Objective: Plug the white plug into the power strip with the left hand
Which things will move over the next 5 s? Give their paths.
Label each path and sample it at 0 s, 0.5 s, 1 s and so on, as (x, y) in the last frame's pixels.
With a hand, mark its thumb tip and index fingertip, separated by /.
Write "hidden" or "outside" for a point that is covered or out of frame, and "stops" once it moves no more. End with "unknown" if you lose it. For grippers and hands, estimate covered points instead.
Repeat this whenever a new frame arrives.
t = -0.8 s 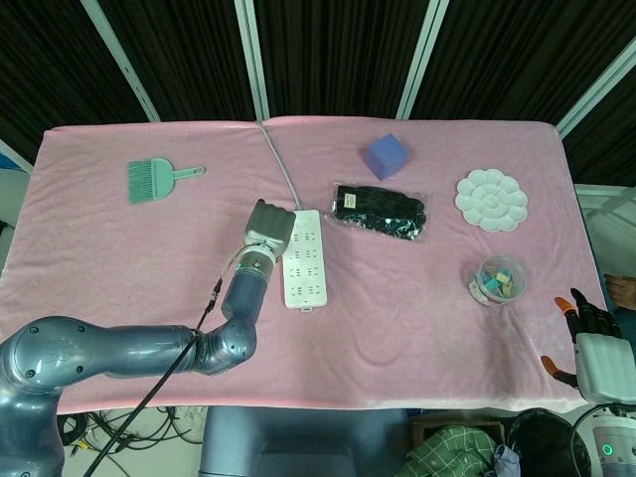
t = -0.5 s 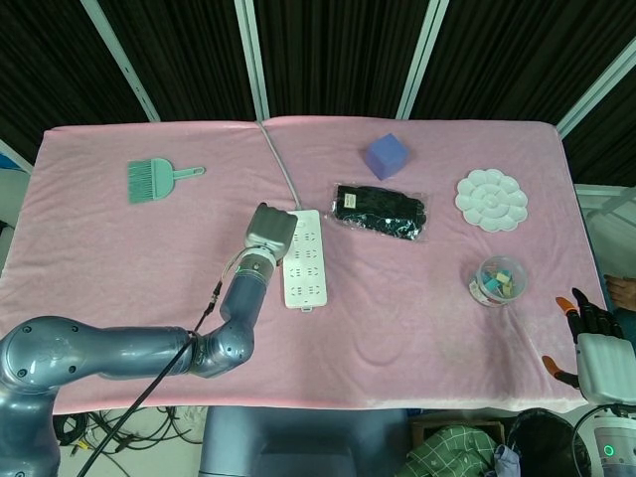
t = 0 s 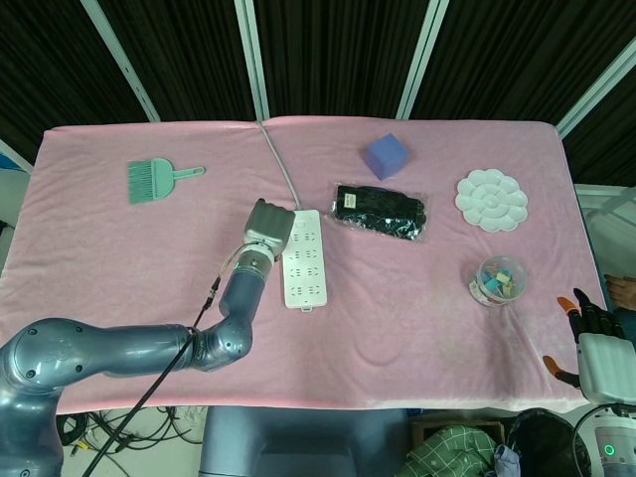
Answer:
left robot hand: (283, 244)/(289, 229) (290, 248)/(296, 232) (295, 250)/(301, 235) (295, 250)/(301, 235) (293, 249)/(299, 235) (294, 250)/(300, 235) (296, 251)/(302, 236) (298, 252)/(304, 237) (302, 253)/(309, 238) stops

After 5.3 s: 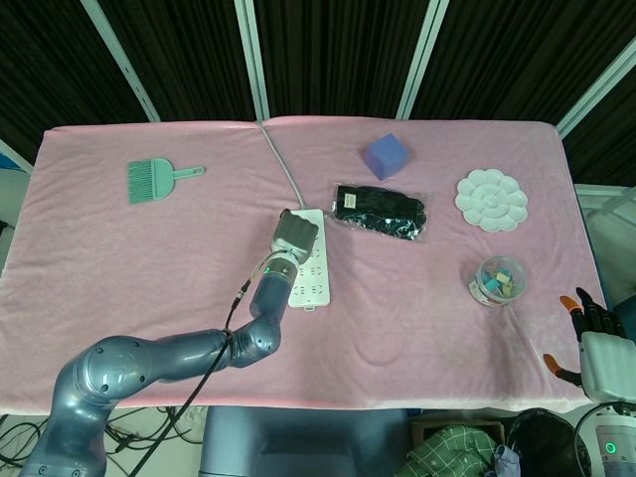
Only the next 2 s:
left robot hand: (302, 255)/(309, 241) (301, 257)/(308, 243) (300, 255)/(309, 235) (275, 254)/(287, 219) (238, 254)/(254, 210)

